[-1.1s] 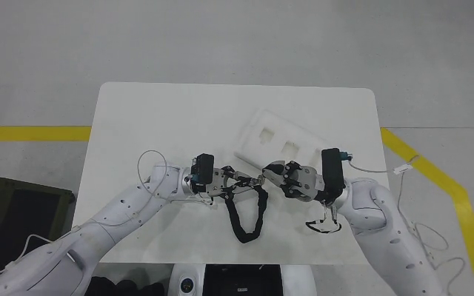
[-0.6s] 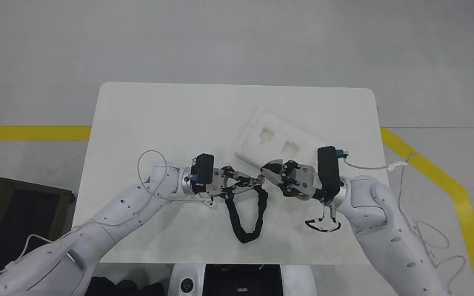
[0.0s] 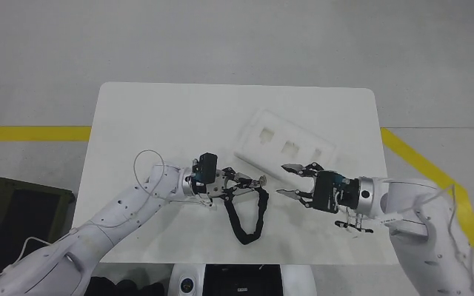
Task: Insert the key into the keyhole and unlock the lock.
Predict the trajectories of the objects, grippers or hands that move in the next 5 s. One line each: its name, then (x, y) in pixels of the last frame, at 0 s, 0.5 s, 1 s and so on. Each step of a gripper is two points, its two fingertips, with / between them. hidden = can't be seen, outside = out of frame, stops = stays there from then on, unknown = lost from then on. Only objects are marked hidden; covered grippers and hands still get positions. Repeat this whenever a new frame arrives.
robot's right gripper: (276, 194)/(281, 167) (282, 211)/(290, 152) (275, 204)/(277, 147) (275, 202)/(259, 155) (272, 194)/(255, 163) (263, 185)/(252, 167) (256, 177)/(255, 176) (256, 182)/(256, 181) (249, 183)/(249, 182) (242, 182)/(242, 181) (250, 179)/(250, 178)

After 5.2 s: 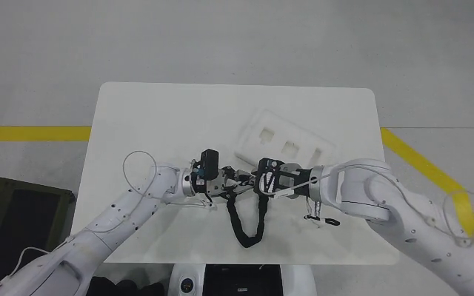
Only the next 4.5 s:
black sleeved chain lock: (247, 211) (243, 209) (238, 207) (232, 204) (225, 199) (218, 199) stops
small metal key: (256, 180) (252, 178) (246, 176) (237, 169) (223, 155) (209, 154) stops
robot's left gripper: (254, 181)/(254, 184) (244, 178)/(244, 181) (237, 178)/(237, 182) (234, 178)/(234, 182) (215, 162)/(216, 165) (194, 165)/(195, 167) (190, 163)/(193, 169) (176, 135)/(193, 174) (130, 97)/(158, 136) (119, 82)/(150, 121)
robot's right gripper: (252, 178)/(252, 177) (248, 178)/(248, 177) (243, 175)/(243, 174) (239, 186)/(242, 160) (248, 200)/(255, 145) (267, 201)/(283, 149) (272, 204)/(291, 152) (278, 194)/(302, 143) (322, 160)/(369, 122) (334, 150)/(375, 122)

